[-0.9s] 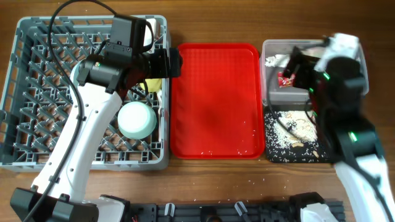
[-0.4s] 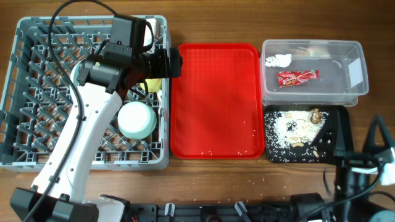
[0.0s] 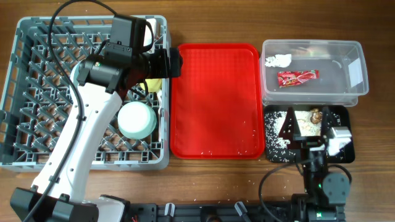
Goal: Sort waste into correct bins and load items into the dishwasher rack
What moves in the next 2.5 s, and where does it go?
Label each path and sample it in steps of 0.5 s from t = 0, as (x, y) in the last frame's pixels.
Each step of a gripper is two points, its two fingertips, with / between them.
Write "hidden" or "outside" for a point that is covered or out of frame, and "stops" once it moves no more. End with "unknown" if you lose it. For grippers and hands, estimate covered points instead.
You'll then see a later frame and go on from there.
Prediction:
robot's left gripper: (149, 61)/(181, 60) (149, 61)/(181, 60) (132, 63)/(167, 61) (67, 108)/(106, 108) (98, 120)/(127, 115) (99, 116)/(134, 118)
robot's right gripper: (291, 108)/(323, 108) (285, 112)/(316, 112) stops

